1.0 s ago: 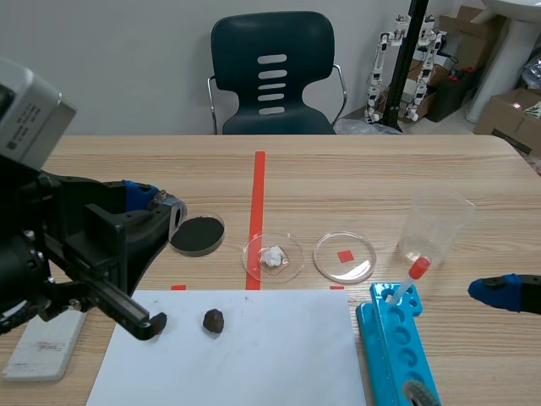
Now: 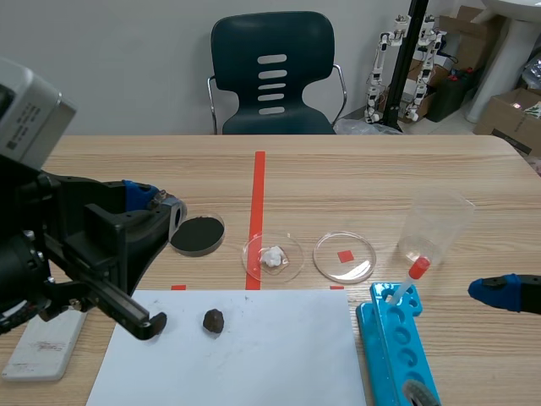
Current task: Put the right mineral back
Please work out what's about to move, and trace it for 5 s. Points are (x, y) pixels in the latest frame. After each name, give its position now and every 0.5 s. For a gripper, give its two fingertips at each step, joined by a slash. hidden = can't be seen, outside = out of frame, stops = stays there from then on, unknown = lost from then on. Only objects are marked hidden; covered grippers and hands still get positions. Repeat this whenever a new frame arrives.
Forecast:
small gray-brown mineral: (161, 201) (140, 223) (140, 247) hidden hidden hidden hidden hidden hidden hidden hidden
robot's left gripper: (157, 198)/(171, 205) (129, 215)/(144, 220) (153, 250)/(165, 254) (239, 270)/(249, 277) (302, 283)/(312, 291) (307, 298)/(316, 306) (306, 298)/(317, 306) (292, 287)/(332, 320) (285, 277)/(325, 312) (262, 260)/(302, 295) (262, 264)/(303, 298)

